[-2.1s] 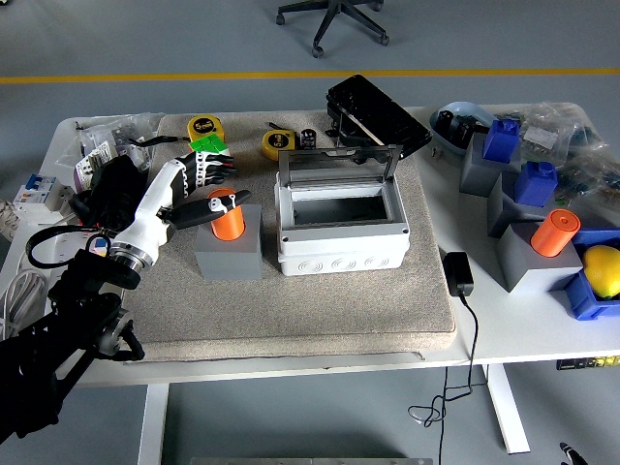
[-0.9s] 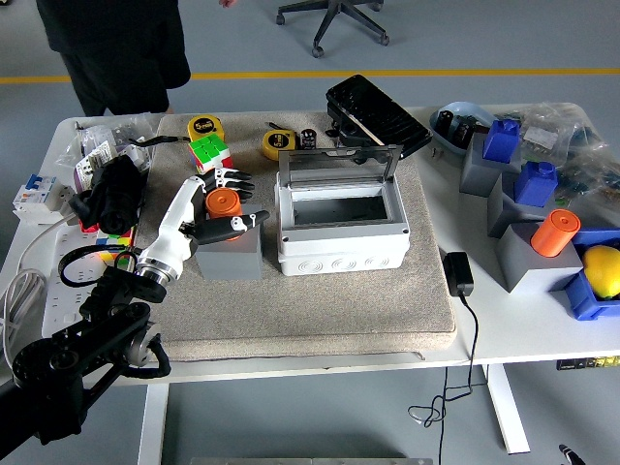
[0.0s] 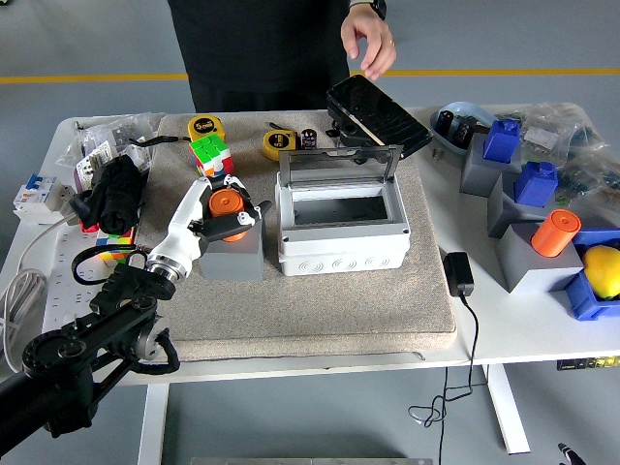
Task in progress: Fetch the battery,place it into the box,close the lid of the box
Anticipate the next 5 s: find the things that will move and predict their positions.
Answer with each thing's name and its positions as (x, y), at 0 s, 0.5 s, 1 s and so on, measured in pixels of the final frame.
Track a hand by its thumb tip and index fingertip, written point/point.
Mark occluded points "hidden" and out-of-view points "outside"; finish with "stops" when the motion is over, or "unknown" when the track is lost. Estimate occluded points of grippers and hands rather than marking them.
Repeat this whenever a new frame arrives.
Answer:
orange cylindrical battery: (229, 215) (233, 213) (270, 190) (322, 197) (338, 203) (329, 206) (311, 209) (310, 209) (310, 209) (322, 210) (342, 212)
left robot hand: (270, 204)/(248, 197) (271, 196)/(254, 192) (315, 186)/(296, 169) (370, 209)/(358, 178) (384, 221)/(379, 183) (379, 223)/(378, 184) (388, 224)/(393, 182) (378, 212)/(379, 168) (322, 211)/(318, 171) (334, 224)/(332, 186) (389, 229)/(387, 191)
human hand on the left: outside (185, 54)/(183, 65) (187, 76)/(186, 83) (189, 86)/(186, 96) stops
human hand on the right: (353, 55)/(364, 68) (319, 140)/(336, 164) (318, 148)/(337, 172) stops

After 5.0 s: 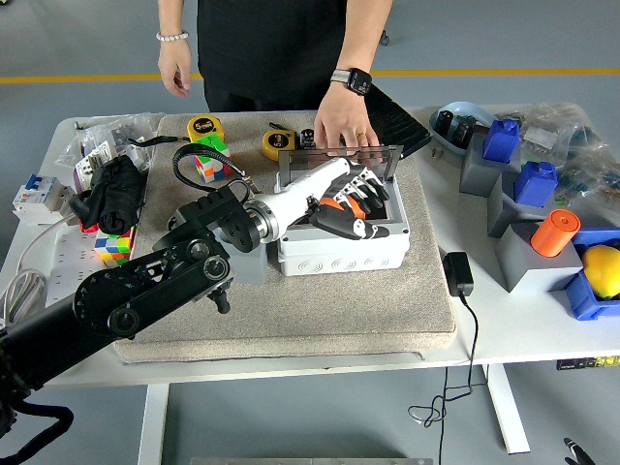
orange cylindrical battery: (341, 211) (350, 221) stops
tinted transparent box lid: (339, 165) (339, 165) (339, 165) (340, 167) (342, 176) (343, 184) (342, 190) (341, 200) stops
left robot hand: (387, 232)/(387, 195) (394, 175)/(388, 133) (374, 151)/(364, 107) (360, 182)/(346, 141) (368, 200)/(350, 161) (374, 213)/(358, 180) (374, 194)/(360, 165) (370, 153)/(361, 133) (306, 113)/(304, 101) (240, 110)/(240, 104) (227, 118)/(226, 113)
human hand on the left: (187, 86)/(185, 97) (188, 86)/(186, 97) (190, 87)/(188, 97) (190, 88)/(188, 98) (187, 89)/(185, 99) (190, 88)/(186, 99) (192, 79)/(188, 89) (193, 62)/(191, 72) (122, 29)/(120, 37) outside outside
human hand on the right: (321, 148)/(336, 171) (321, 147)/(336, 172) (321, 147)/(336, 172) (322, 147)/(337, 171) (323, 144)/(337, 168) (323, 146)/(337, 169) (321, 145)/(337, 171) (319, 144)/(338, 174) (186, 93)/(199, 112) outside outside

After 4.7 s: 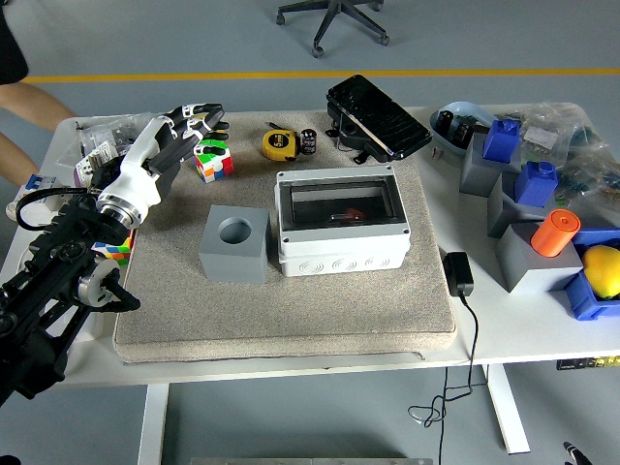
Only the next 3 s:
left robot hand: (222, 111)/(221, 107) (231, 123)/(230, 118) (235, 120)/(232, 115) (236, 124)/(232, 118) (233, 125)/(230, 119) (226, 120)/(223, 114) (221, 115)/(217, 110)

